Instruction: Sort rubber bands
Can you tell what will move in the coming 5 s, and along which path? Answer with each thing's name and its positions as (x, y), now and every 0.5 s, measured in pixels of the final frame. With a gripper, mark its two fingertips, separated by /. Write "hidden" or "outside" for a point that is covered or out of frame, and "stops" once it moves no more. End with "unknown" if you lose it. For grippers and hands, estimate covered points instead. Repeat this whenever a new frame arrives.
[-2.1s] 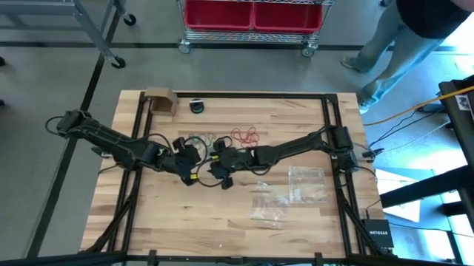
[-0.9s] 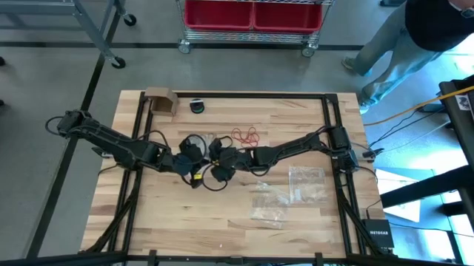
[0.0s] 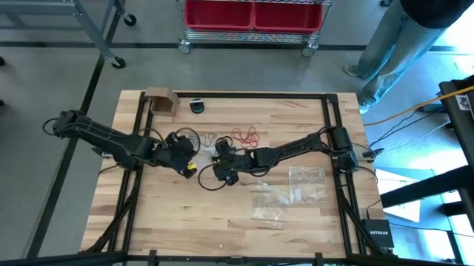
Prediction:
robot's left gripper: (196, 152)/(197, 153) (202, 152)/(205, 159) (206, 153)/(210, 160) (208, 156)/(209, 160) (203, 142)/(203, 142) (205, 149)/(205, 149) (204, 146)/(204, 146) (206, 146)/(206, 146) (208, 147)/(208, 147) stops
robot's right gripper: (213, 161)/(213, 161) (213, 161)/(213, 160) (213, 161)/(213, 161) (213, 161)/(213, 161) (212, 163)/(212, 163) (212, 164)/(212, 164) (215, 163)/(214, 158) (207, 155)/(209, 150) (207, 156)/(208, 153) (205, 151)/(208, 147) (203, 150)/(207, 141)

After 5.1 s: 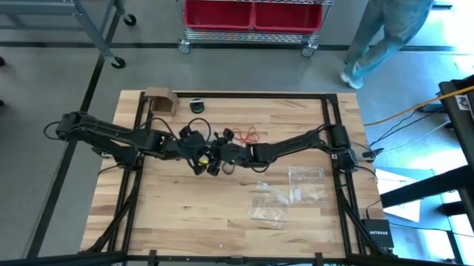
clear plastic zip bag: (206, 146) (205, 145) (204, 146) (202, 147) (201, 145) (200, 146) (199, 147) (197, 147) stops
robot's left gripper: (210, 150)/(210, 150) (206, 146)/(206, 146) (204, 154)/(204, 154) (203, 151)/(203, 152) (206, 150)/(206, 150) (207, 152)/(207, 153) (209, 157)/(209, 157) (210, 160)/(210, 160) (204, 154)/(205, 160) (199, 154)/(199, 163) (200, 158)/(201, 163)
robot's right gripper: (203, 151)/(206, 143) (206, 156)/(209, 149) (202, 158)/(204, 150) (202, 155)/(204, 147) (202, 153)/(205, 146) (200, 152)/(203, 144) (194, 156)/(196, 148) (191, 155)/(192, 147) stops

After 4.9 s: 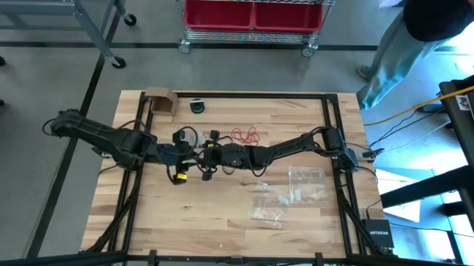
clear plastic zip bag: (195, 148) (195, 149) (194, 150) (194, 152) (193, 155) (194, 155) (193, 154) (191, 150) (186, 145) stops
robot's left gripper: (200, 156)/(200, 163) (201, 159)/(201, 162) (201, 159)/(201, 162) (202, 164)/(202, 167) (204, 167)/(204, 168) (208, 168)/(208, 171) (203, 162)/(201, 173) (205, 157)/(203, 168) (196, 151)/(194, 163) (187, 142)/(186, 154) (182, 146)/(181, 156)
robot's right gripper: (189, 156)/(190, 148) (189, 157)/(190, 149) (189, 157)/(190, 149) (188, 164)/(189, 150) (187, 165)/(187, 152) (186, 161)/(188, 147) (187, 161)/(189, 148) (186, 157)/(189, 143) (180, 149)/(185, 135) stops

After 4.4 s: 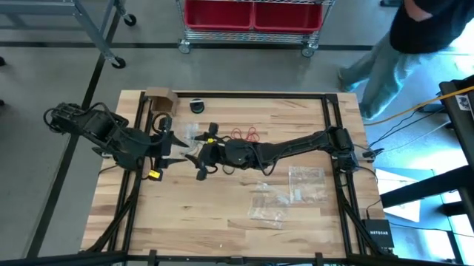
robot's left gripper: (189, 145)/(187, 157) (180, 144)/(179, 154) (189, 149)/(188, 159) (199, 155)/(198, 165) (194, 157)/(194, 168) (179, 153)/(180, 163) (185, 152)/(186, 161) (195, 154)/(195, 164) (194, 157)/(194, 167) stops
robot's right gripper: (181, 151)/(185, 136) (181, 149)/(185, 135) (184, 153)/(187, 140) (184, 159)/(185, 146) (182, 156)/(185, 143) (183, 155)/(186, 142) (182, 156)/(185, 142) (182, 159)/(183, 146) (183, 154)/(187, 142) stops

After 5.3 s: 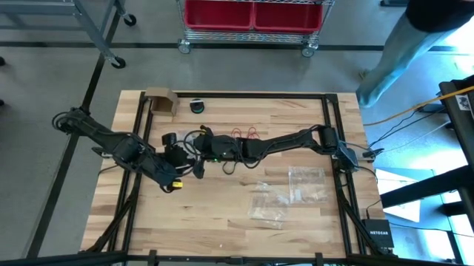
clear plastic zip bag: (185, 148) (181, 146) (176, 140) (181, 148) (185, 157) (186, 157) (188, 157) (193, 159) (198, 161) (202, 164) (205, 165)
robot's left gripper: (191, 156)/(192, 166) (184, 153)/(185, 159) (178, 151)/(178, 151) (177, 162)/(177, 162) (180, 176)/(180, 176) (180, 176)/(180, 176) (181, 176)/(181, 176) (184, 169)/(184, 170) (188, 157)/(190, 166) (214, 166)/(213, 175) (216, 165)/(216, 171)
robot's right gripper: (179, 157)/(184, 143) (180, 157)/(184, 143) (186, 159)/(190, 144) (212, 158)/(211, 143) (213, 173)/(206, 160) (208, 168)/(204, 164) (206, 166)/(204, 164) (208, 157)/(208, 157) (226, 159)/(226, 159) (222, 168)/(222, 168) (219, 168)/(219, 168)

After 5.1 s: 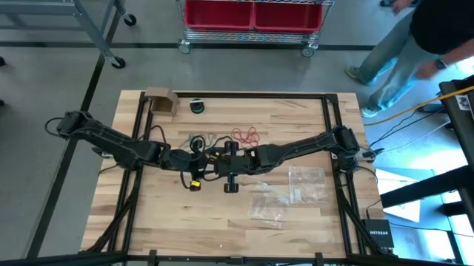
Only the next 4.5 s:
clear plastic zip bag: (205, 166) (205, 166) (205, 166) (205, 165) (205, 164) (204, 164) (204, 164) (205, 168) (206, 174) (206, 179)
robot's left gripper: (217, 164)/(217, 170) (218, 166)/(218, 169) (218, 166)/(218, 168) (218, 163)/(218, 170) (216, 163)/(215, 169) (216, 164)/(216, 166) (214, 164)/(214, 165) (213, 164)/(213, 165) (213, 162)/(213, 167) (205, 173)/(205, 178)
robot's right gripper: (218, 168)/(218, 168) (217, 167)/(217, 167) (218, 167)/(218, 167) (218, 167)/(218, 167) (218, 166)/(218, 166) (217, 166)/(217, 166) (218, 165)/(218, 165) (220, 165)/(220, 165) (220, 166)/(220, 165) (230, 176)/(229, 168)

